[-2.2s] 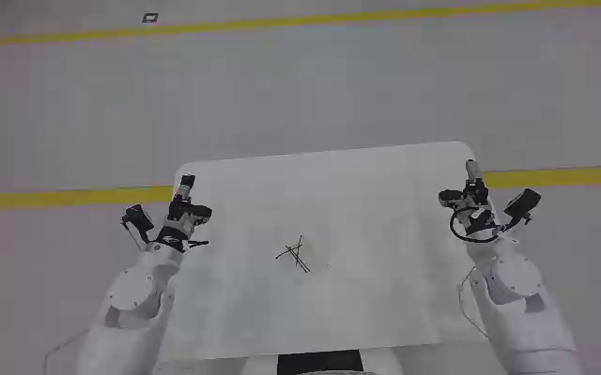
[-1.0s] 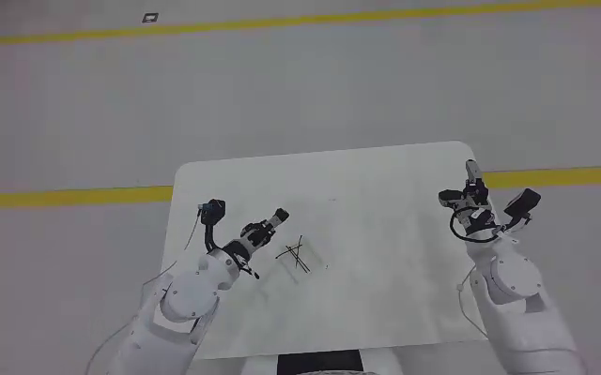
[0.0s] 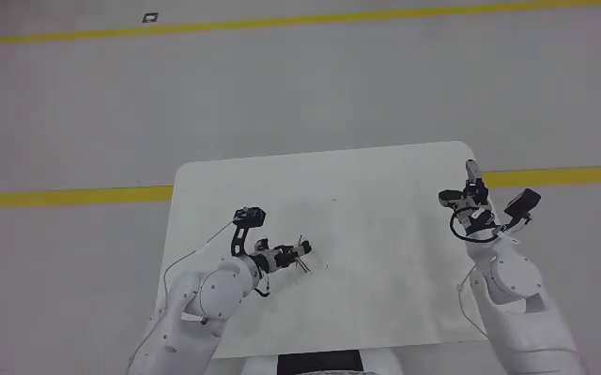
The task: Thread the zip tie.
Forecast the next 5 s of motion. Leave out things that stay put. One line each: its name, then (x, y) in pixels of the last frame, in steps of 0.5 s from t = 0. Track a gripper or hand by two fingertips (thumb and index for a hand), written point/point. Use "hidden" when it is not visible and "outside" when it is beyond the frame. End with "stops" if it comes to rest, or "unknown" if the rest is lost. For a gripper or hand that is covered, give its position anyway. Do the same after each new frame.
robot's left gripper: (265, 248)/(310, 246) (261, 252)/(307, 249) (265, 257)/(314, 256) (266, 258)/(316, 255) (278, 256)/(325, 251) (282, 258)/(329, 254) (291, 256)/(319, 253) (294, 256)/(310, 255) (295, 257)/(307, 256) (298, 257)/(308, 256) (304, 257)/(304, 257)

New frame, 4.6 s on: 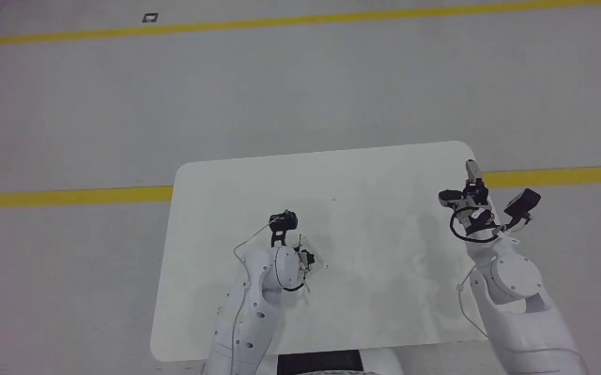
black zip tie: (298, 259) (299, 259) (300, 260) (302, 260) (304, 259) (304, 259) hidden (294, 270) (295, 274) stops
robot's left gripper: (298, 257)/(309, 256) (304, 257)/(304, 257) (300, 258)/(309, 257) (297, 259)/(313, 257) (301, 259)/(313, 257) (302, 258)/(312, 256) (307, 257)/(307, 257) (304, 260)/(305, 260) (296, 270)/(296, 270) stops

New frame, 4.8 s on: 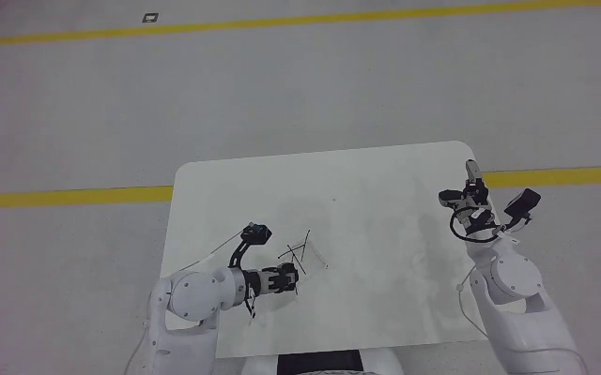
black zip tie: (294, 277) (291, 280) (288, 284) (284, 274) (279, 264) (271, 260) (255, 253) (247, 252) (242, 253) stops
robot's left gripper: (297, 275)/(297, 275) (297, 279)/(298, 280) (292, 287)/(292, 287) (290, 274)/(290, 274) (278, 264)/(278, 264) (271, 256)/(271, 256) (262, 251)/(262, 252) (262, 251)/(262, 251) (251, 248)/(251, 249) stops
robot's right gripper: (472, 159)/(446, 192) (472, 159)/(446, 192) (472, 159)/(446, 192) (472, 159)/(446, 192) (472, 159)/(446, 192) (472, 159)/(446, 192) (472, 159)/(446, 192) (472, 159)/(446, 192) (472, 159)/(446, 192) (407, 170)/(402, 205) (373, 183)/(378, 216)

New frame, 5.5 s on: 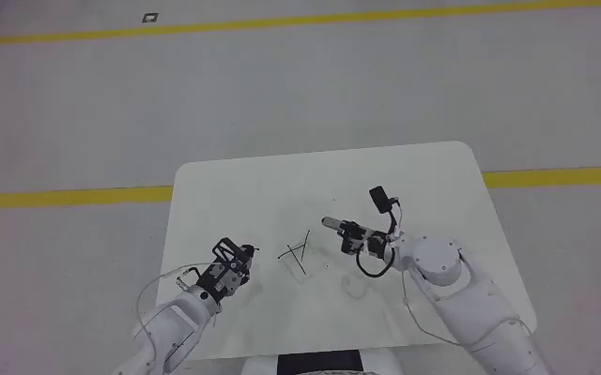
robot's right gripper: (322, 219)/(345, 243) (309, 235)/(331, 257) (294, 242)/(313, 274) (291, 235)/(309, 270) (278, 224)/(295, 264) (272, 228)/(291, 267) (267, 231)/(289, 266) (263, 242)/(271, 255) (260, 245)/(264, 250) (257, 245)/(260, 250) (256, 247)/(258, 249)

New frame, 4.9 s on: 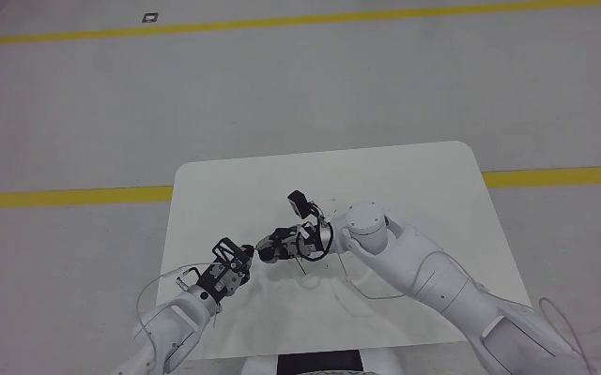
black zip tie: (240, 253) (242, 251) (261, 244) (271, 239) (281, 241) (283, 243) (275, 249) (275, 257) (274, 261) (272, 259) (269, 258)
robot's left gripper: (251, 248)/(251, 249) (251, 248)/(251, 249) (236, 237)/(264, 262) (226, 234)/(268, 272) (225, 237)/(263, 258) (227, 236)/(256, 246) (237, 244)/(235, 233) (244, 255)/(234, 240) (265, 262)/(244, 240) (274, 266)/(250, 240) (279, 271)/(259, 246)
robot's right gripper: (255, 246)/(259, 251) (257, 247)/(257, 248) (267, 242)/(267, 243) (278, 237)/(278, 238) (289, 240)/(289, 240) (289, 242)/(290, 242) (287, 248)/(287, 249) (289, 254)/(289, 254) (281, 259)/(281, 259) stops

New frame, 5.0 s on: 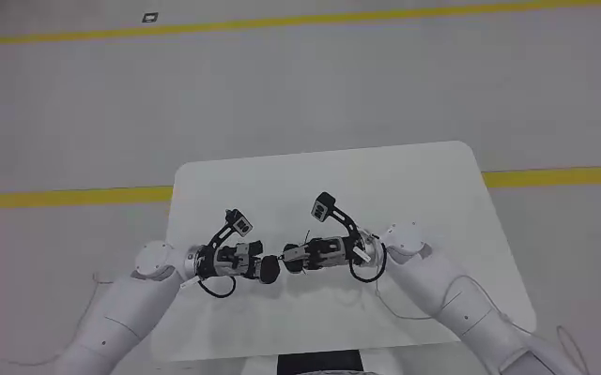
robot's left gripper: (279, 271)/(259, 246) (279, 272)/(259, 248) (278, 274)/(258, 250) (280, 277)/(263, 252) (280, 266)/(272, 252) (282, 263)/(280, 257) (281, 260)/(281, 259) (282, 260)/(281, 259) (282, 260)/(282, 259) (281, 259)/(281, 259) (272, 252)/(272, 252)
robot's right gripper: (282, 258)/(282, 258) (281, 256)/(281, 256) (286, 249)/(286, 250) (281, 253)/(281, 254) (284, 256)/(284, 257) (283, 258)/(283, 259) (283, 260)/(283, 260) (283, 261)/(283, 261) (282, 261)/(282, 262) (283, 259)/(283, 260) (300, 236)/(300, 264)

